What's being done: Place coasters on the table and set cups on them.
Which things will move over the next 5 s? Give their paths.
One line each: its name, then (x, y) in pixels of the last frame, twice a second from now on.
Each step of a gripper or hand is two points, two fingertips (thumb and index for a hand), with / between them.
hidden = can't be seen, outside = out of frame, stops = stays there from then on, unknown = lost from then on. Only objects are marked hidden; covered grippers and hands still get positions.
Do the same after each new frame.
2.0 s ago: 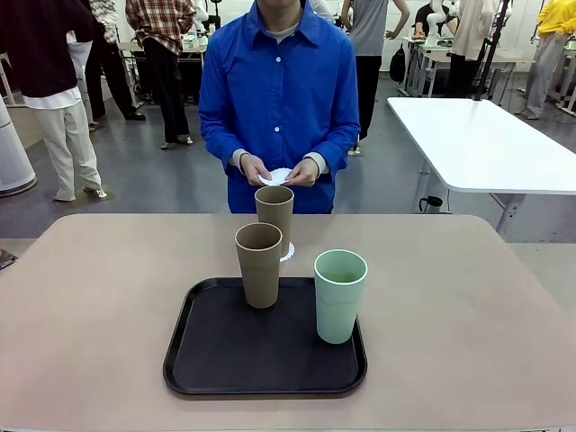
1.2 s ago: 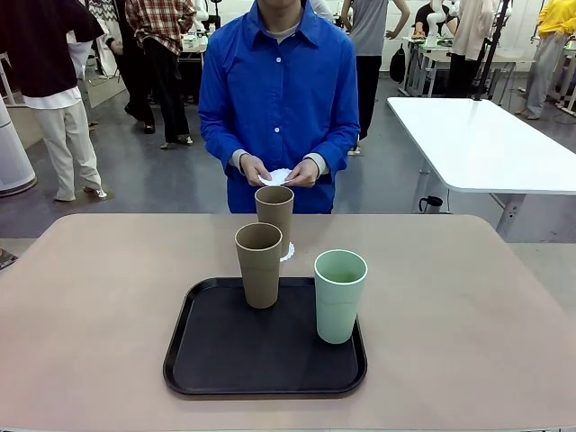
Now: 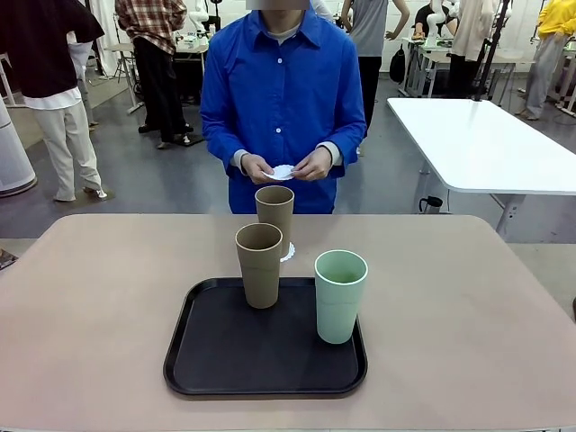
white scalloped coaster: (283, 173) (314, 169) (431, 239) (443, 254) stops
white scalloped coaster: (280, 172) (283, 171) (278, 173) (275, 174) (274, 177) (255, 176) (250, 178) (255, 179) (264, 182) stops
hand on the left: (273, 173)/(274, 179) (274, 170)/(275, 176) (270, 172)/(271, 178) (266, 173)/(267, 179) (267, 176)/(267, 183) (250, 178)/(251, 184) (246, 179)/(248, 185) (250, 181)/(251, 186) (258, 182)/(256, 188) stops
hand on the right: (293, 169)/(292, 175) (326, 169)/(321, 175) (428, 228)/(437, 228) (434, 237)/(442, 237) (292, 186)/(295, 197) (262, 179)/(259, 185) (256, 182)/(255, 187) (263, 183)/(262, 188) (275, 183)/(276, 189) stops
robot's right gripper: outside outside outside outside outside outside outside outside (511, 225)/(488, 241) (496, 228)/(474, 244) (479, 208)/(473, 228)

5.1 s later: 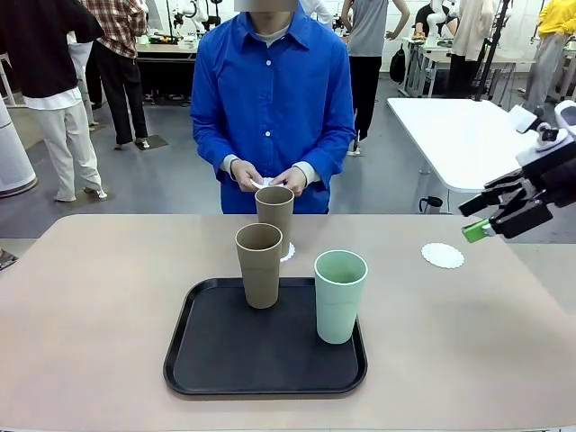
robot's right gripper: (468, 210)/(468, 232) (433, 233)/(457, 261) (434, 234)/(457, 261) (423, 260)/(443, 291) (409, 272)/(423, 304) (386, 273)/(399, 303) (382, 272)/(395, 301) (376, 275)/(385, 304) (356, 283)/(362, 311) (354, 282)/(366, 312) (354, 283)/(367, 314)

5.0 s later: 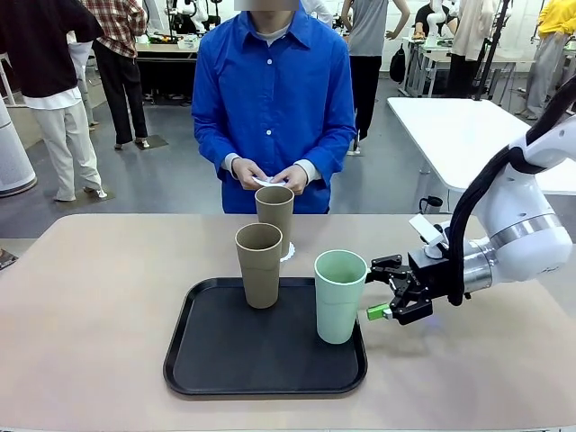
light green cup: (339, 294) (339, 294) (339, 294) (335, 293) (332, 292) (330, 293) (327, 293) (331, 276) (344, 231) (365, 196) (430, 164)
robot's right gripper: (354, 283)/(367, 314) (346, 286)/(360, 316) (341, 288)/(355, 318) (330, 291)/(345, 319) (327, 293)/(342, 322) (321, 296)/(337, 325) (317, 312)/(320, 317) (316, 291)/(329, 317) (337, 239)/(346, 266) (345, 217)/(352, 243) (426, 169)/(430, 189)

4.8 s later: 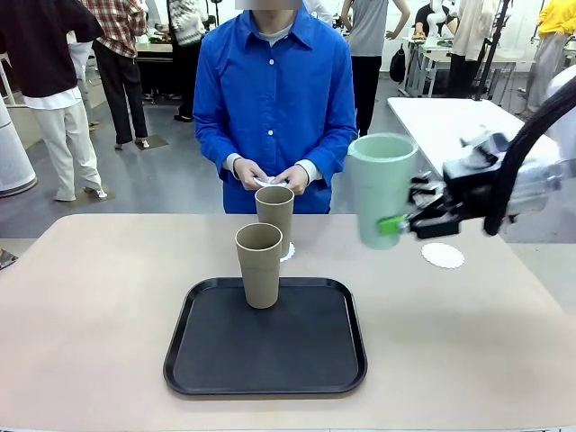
light green cup: (381, 188) (505, 127) (500, 139) (495, 152) (487, 168) (469, 192) (463, 203) (461, 211) (456, 221) (453, 225) (452, 226)
robot's right gripper: (368, 203)/(376, 228) (491, 143)/(489, 158) (502, 144)/(498, 157) (492, 153)/(492, 166) (475, 175)/(481, 191) (458, 203)/(463, 216) (455, 210)/(458, 223) (450, 218)/(457, 233) (444, 228)/(453, 245) (439, 231)/(449, 248) (439, 232)/(449, 249)

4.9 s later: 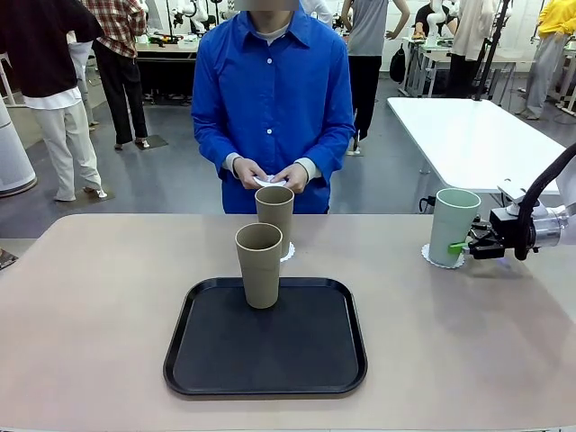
robot's right gripper: (439, 232)/(449, 249) (441, 232)/(453, 251) (441, 231)/(454, 251) (442, 234)/(457, 254) (448, 232)/(462, 252) (463, 228)/(477, 248) (483, 222)/(491, 242) (502, 215)/(495, 230) (499, 204)/(478, 219) stops

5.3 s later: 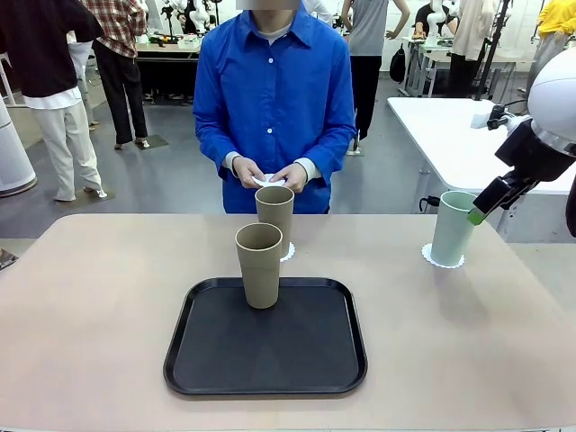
white scalloped coaster: (269, 180) (269, 180) (269, 180) (269, 180) (269, 180) (269, 180) (268, 180) (256, 182) (192, 200) (107, 244) (95, 260)
hand on the left: (265, 178)/(262, 185) (265, 178)/(262, 185) (265, 178)/(262, 185) (265, 178)/(262, 185) (265, 178)/(262, 185) (264, 179)/(262, 185) (263, 179)/(261, 185) (251, 181)/(249, 186) (183, 195)/(180, 200) (102, 235)/(90, 235) (90, 253)/(79, 250)
hand on the right: (270, 180)/(278, 185) (270, 180)/(278, 185) (270, 180)/(278, 185) (271, 180)/(278, 185) (271, 180)/(278, 185) (271, 180)/(278, 185) (270, 181)/(277, 186) (268, 180)/(271, 186) (264, 171)/(259, 183) stops
robot's right gripper: (501, 206)/(473, 220) (502, 207)/(474, 220) outside/(534, 228) outside/(547, 224) outside outside outside outside stops

